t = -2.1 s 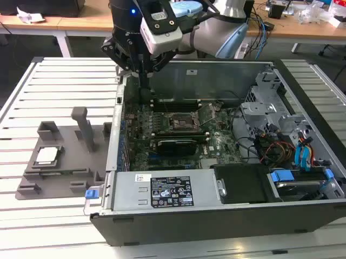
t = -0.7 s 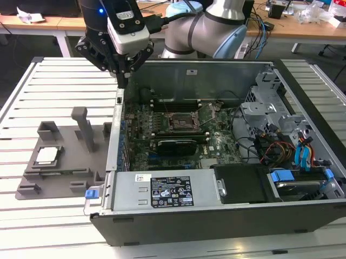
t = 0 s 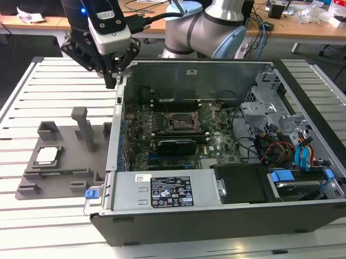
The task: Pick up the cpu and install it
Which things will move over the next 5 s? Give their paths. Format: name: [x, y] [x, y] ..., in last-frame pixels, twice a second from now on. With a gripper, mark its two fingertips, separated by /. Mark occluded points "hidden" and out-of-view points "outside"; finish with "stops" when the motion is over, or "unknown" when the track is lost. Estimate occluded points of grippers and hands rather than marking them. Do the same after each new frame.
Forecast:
gripper: [119, 98]/[118, 98] [113, 98]/[113, 98] [108, 98]/[108, 98] [100, 98]/[100, 98] [95, 99]/[95, 99] [91, 99]/[91, 99] [86, 99]/[86, 99] [82, 99]/[81, 99] [76, 99]/[76, 99] [71, 99]/[71, 99] [67, 99]/[67, 99]

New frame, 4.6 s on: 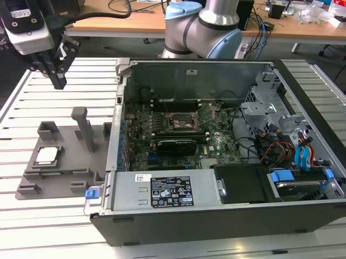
gripper: [71, 99]/[70, 99] [66, 100]/[66, 100] [60, 100]/[60, 100] [55, 100]/[55, 100] [49, 100]/[48, 100] [41, 100]/[41, 100] [36, 101]/[36, 100] [30, 101]/[30, 101] [27, 101]/[26, 101] [20, 101]/[20, 101] [16, 101]/[15, 101]

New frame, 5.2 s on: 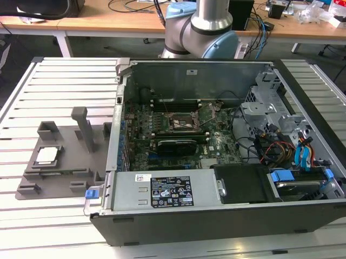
gripper: [14, 101]/[14, 101] [8, 101]/[8, 101] [2, 102]/[1, 102] [2, 102]/[1, 102] [6, 102]/[5, 102] [16, 101]/[15, 101] [25, 101]/[25, 101] [29, 102]/[28, 102] [29, 104]/[29, 104] stops

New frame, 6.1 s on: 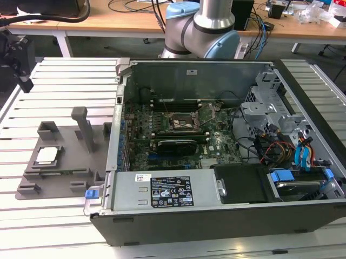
gripper: [38, 104]/[23, 104] [42, 103]/[19, 103] [43, 105]/[20, 105] [44, 107]/[22, 107] [45, 109]/[23, 108] [45, 110]/[24, 110] [47, 112]/[25, 112] [48, 114]/[26, 113] [48, 115]/[27, 115] [49, 116]/[28, 116] [50, 118]/[29, 117]

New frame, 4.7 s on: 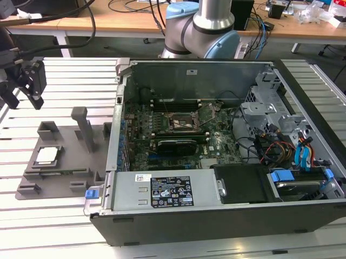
gripper: [49, 117]/[28, 117] [50, 118]/[29, 118] [51, 120]/[30, 120] [52, 121]/[31, 121] [52, 122]/[32, 122] [53, 124]/[33, 123] [54, 125]/[34, 125] [55, 126]/[35, 126] [55, 127]/[36, 127] stops

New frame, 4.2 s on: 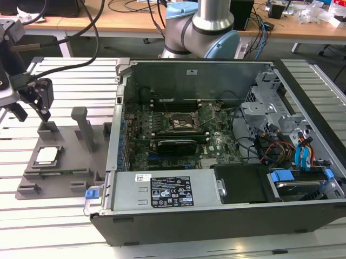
gripper: [56, 128]/[36, 128] [56, 129]/[37, 129] [57, 130]/[37, 130] [58, 131]/[38, 131] [58, 133]/[39, 132] [59, 134]/[40, 134] [61, 137]/[42, 137] [62, 140]/[44, 140] [63, 142]/[44, 141] [62, 145]/[43, 146] [58, 146]/[39, 147]

